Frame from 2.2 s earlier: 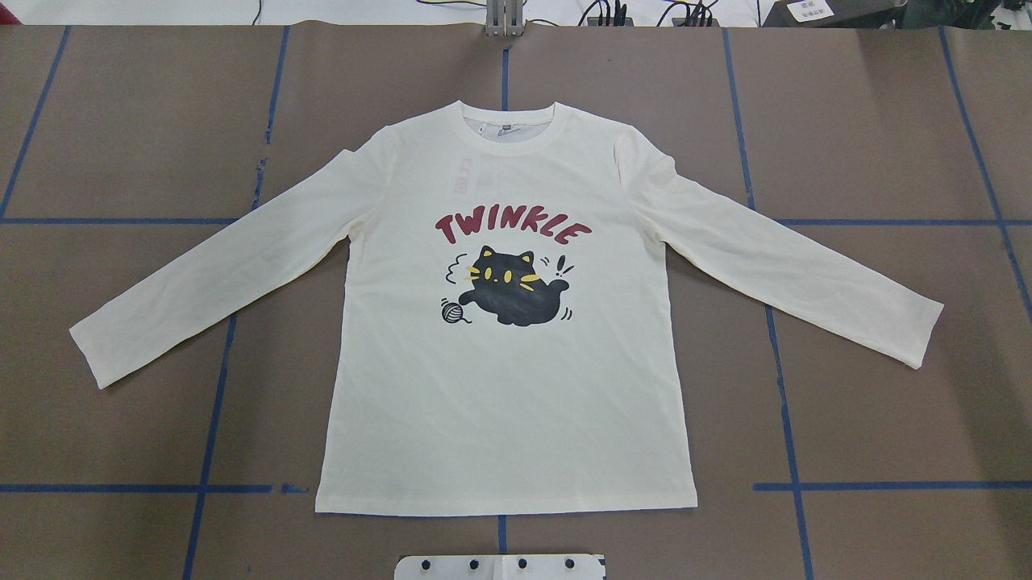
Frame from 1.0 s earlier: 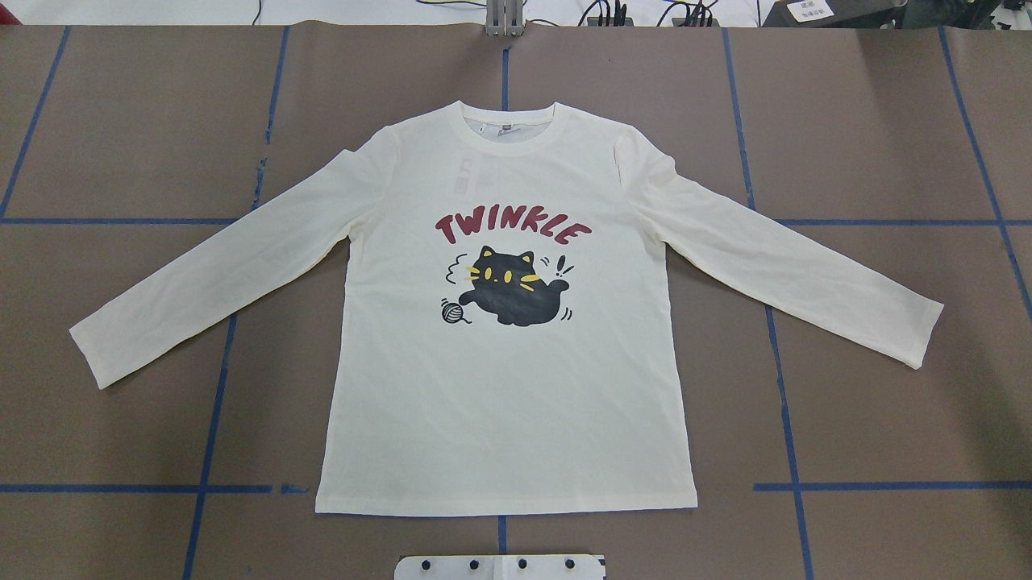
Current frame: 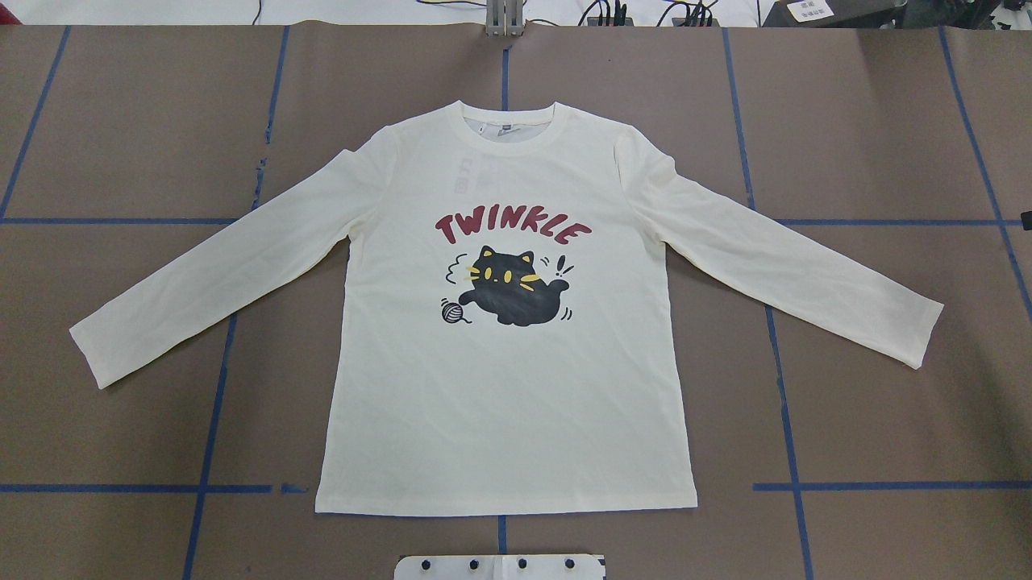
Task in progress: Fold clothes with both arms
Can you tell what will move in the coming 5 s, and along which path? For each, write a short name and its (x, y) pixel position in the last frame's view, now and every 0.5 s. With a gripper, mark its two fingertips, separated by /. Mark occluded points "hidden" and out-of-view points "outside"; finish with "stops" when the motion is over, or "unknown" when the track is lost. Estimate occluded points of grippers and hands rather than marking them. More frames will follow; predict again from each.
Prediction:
white long-sleeve cat shirt: (506, 309) (506, 309) (506, 309) (506, 309) (506, 309) (506, 309) (498, 309) (485, 309) (474, 309) stops
robot's right gripper: (1024, 222)/outside (945, 260)/(990, 257) (923, 292)/(961, 288) (914, 305)/(945, 301) (922, 304)/(928, 304) (909, 291)/(910, 291) (854, 237)/(855, 237) (727, 132)/(729, 132) (551, 70)/(553, 70) (422, 133)/(423, 133) (363, 159)/(364, 159)

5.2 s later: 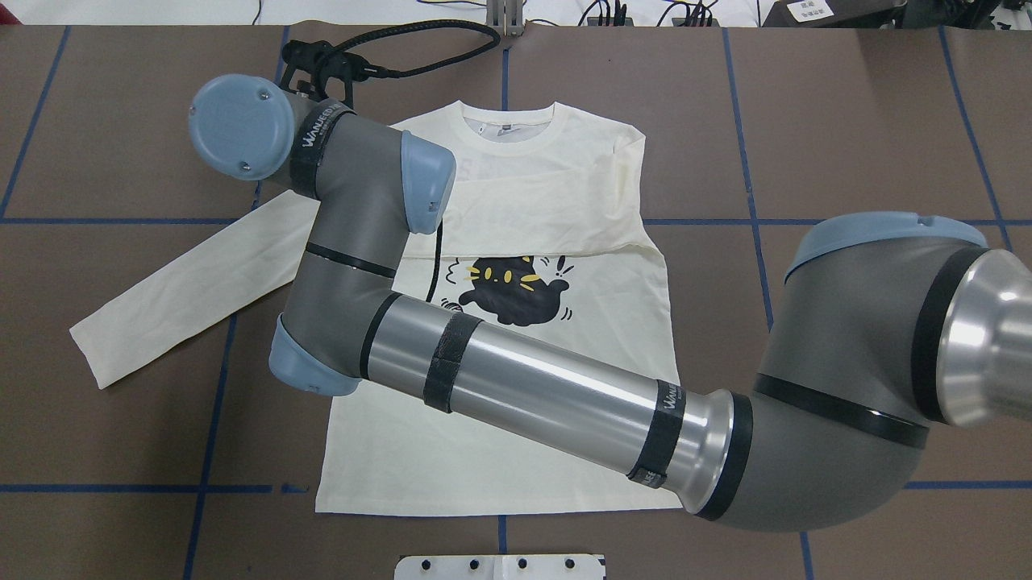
robot's left gripper: outside outside outside outside (19, 256)/(66, 291) (44, 314)/(88, 351) (64, 338)/(104, 376) (80, 354)/(112, 386) (87, 360)/(116, 391) (102, 371)/(108, 377) (125, 351)/(126, 352)
robot's right gripper: (353, 158)/(358, 159) (335, 142)/(366, 149) (378, 86)/(448, 99) (575, 59)/(648, 59) (819, 101)/(884, 83) (981, 194)/outside outside outside stops

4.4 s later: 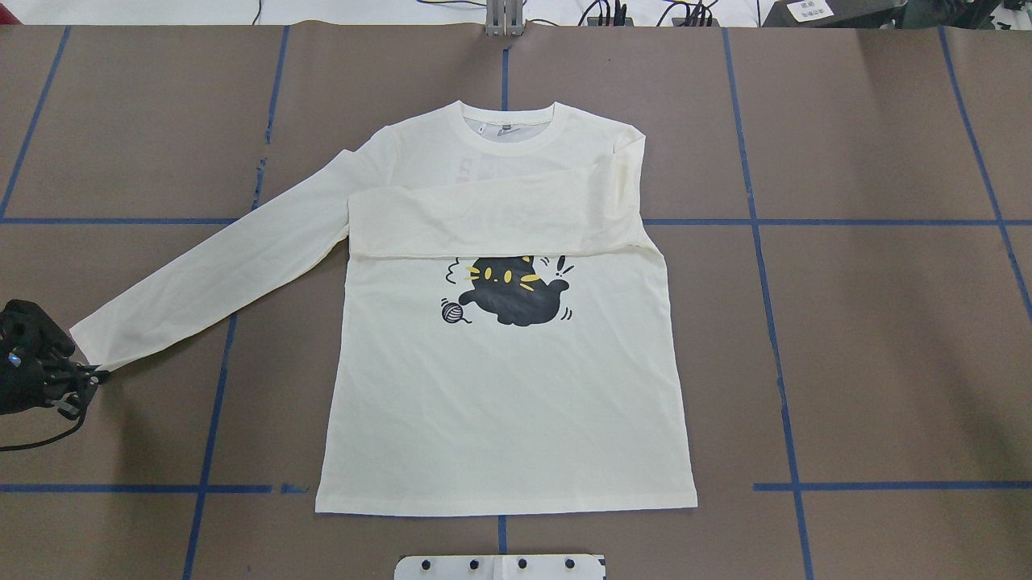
white long-sleeve cat shirt: (468, 314) (475, 314) (482, 314) (492, 314) (502, 315) stops
robot's left gripper: (98, 368)/(111, 381) (118, 363)/(119, 364) (171, 255)/(173, 256) (296, 146)/(297, 147) (485, 105)/(487, 106) (591, 198)/(592, 198) (583, 208)/(622, 216) (503, 192)/(564, 209) (360, 185)/(415, 215) (218, 157)/(266, 196) (126, 141)/(169, 186)
robot's right gripper: outside outside outside outside outside outside outside (977, 192)/outside (766, 190)/(829, 178) (605, 209)/(669, 204) (545, 219)/(597, 214)

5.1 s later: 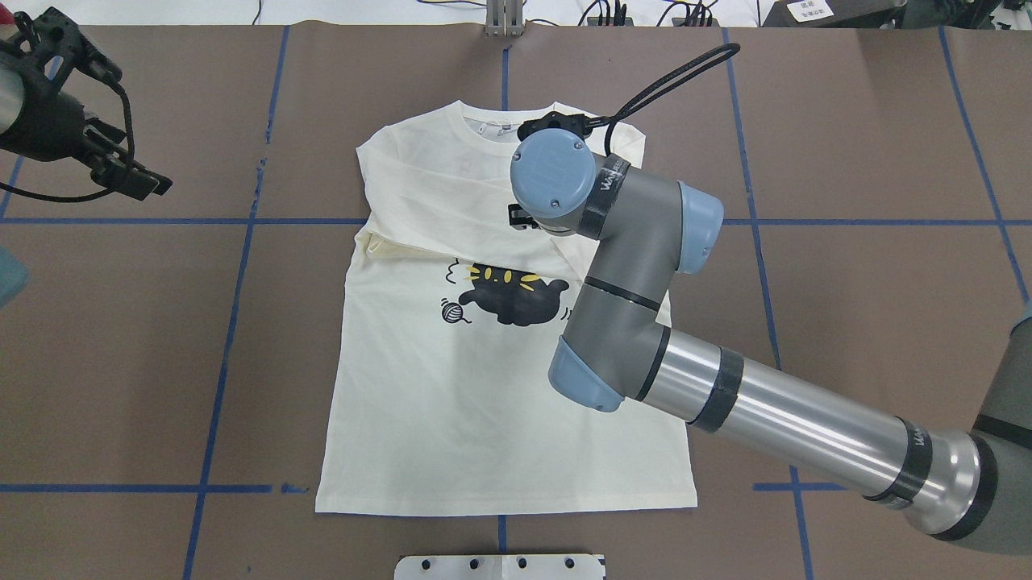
robot's left gripper: (123, 141)/(166, 187) (121, 142)/(164, 187) (122, 143)/(165, 188) (123, 143)/(165, 187) (123, 143)/(166, 188) (125, 143)/(168, 187) (126, 142)/(170, 185) (126, 141)/(170, 185) (126, 142)/(175, 180) (106, 176)/(158, 201) (181, 272)/(232, 279)
robot's right gripper: (542, 223)/(591, 217) (535, 237)/(572, 231) (546, 244)/(576, 238) (561, 243)/(568, 241) (564, 238)/(565, 238) (608, 225)/(608, 225) (646, 211)/(646, 211) (655, 206)/(657, 205) (614, 209)/(660, 197) (624, 272)/(689, 275) (631, 368)/(695, 385)

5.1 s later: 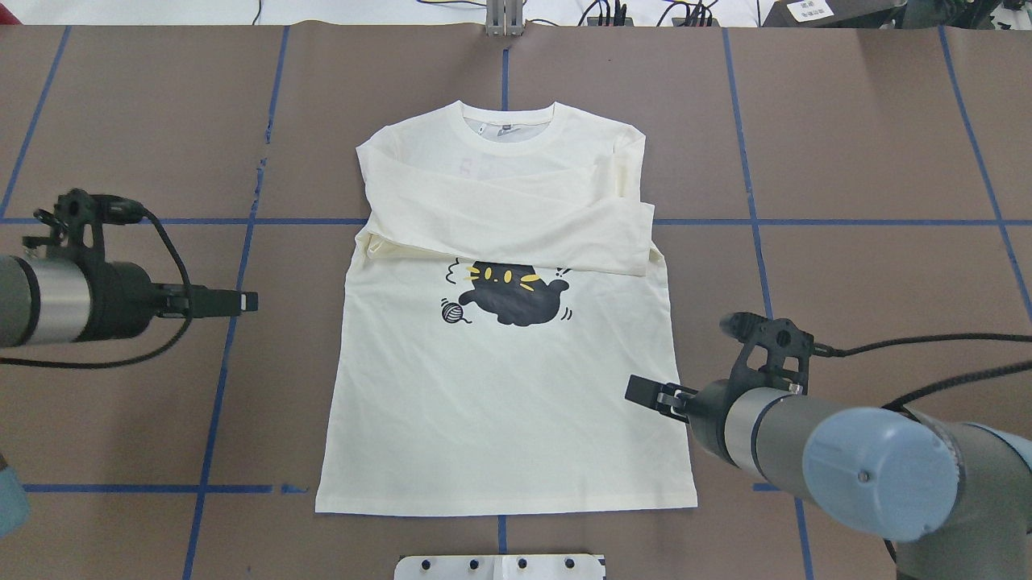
robot's left gripper: (202, 295)/(254, 299) (278, 403)/(319, 396) (310, 467)/(341, 458) (309, 491)/(341, 482) (313, 500)/(341, 493) (314, 505)/(340, 499) (332, 507)/(339, 505) (335, 512)/(336, 511) (339, 505)/(340, 505) (340, 490)/(341, 489) (338, 485)/(340, 484)
robot's right gripper: (634, 385)/(698, 404) (640, 414)/(703, 438) (640, 412)/(702, 437) (639, 412)/(701, 436) (639, 411)/(701, 436) (639, 410)/(701, 435) (639, 410)/(701, 435) (642, 415)/(704, 439) (659, 453)/(714, 477) (688, 486)/(722, 502) (682, 496)/(711, 508)

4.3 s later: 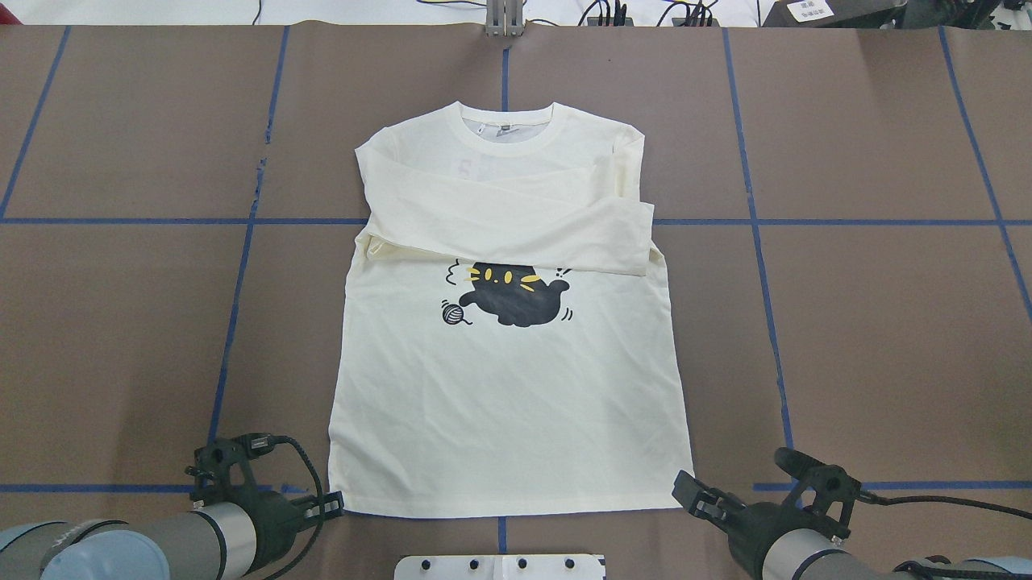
white long-sleeve cat shirt: (508, 319) (508, 319) (508, 319) (508, 319) (508, 319) (508, 319) (505, 366) (498, 350) (493, 301) (489, 275) (491, 274)
robot's left gripper: (341, 498)/(342, 497) (339, 486)/(340, 485) (338, 486)/(339, 486) (337, 488)/(338, 487) (337, 488)/(338, 488) (339, 489)/(340, 489) (315, 529)/(316, 529) (273, 472)/(274, 472) (299, 284)/(301, 284) (296, 181)/(297, 181) (325, 171)/(326, 171)
robot's right gripper: (677, 475)/(724, 497) (690, 491)/(719, 504) (671, 498)/(698, 510) (671, 492)/(697, 503) (685, 492)/(687, 493) (686, 482)/(688, 483) (713, 484)/(715, 485) (734, 431)/(737, 432) (678, 282)/(680, 283) (668, 194)/(671, 195) (645, 182)/(647, 183)

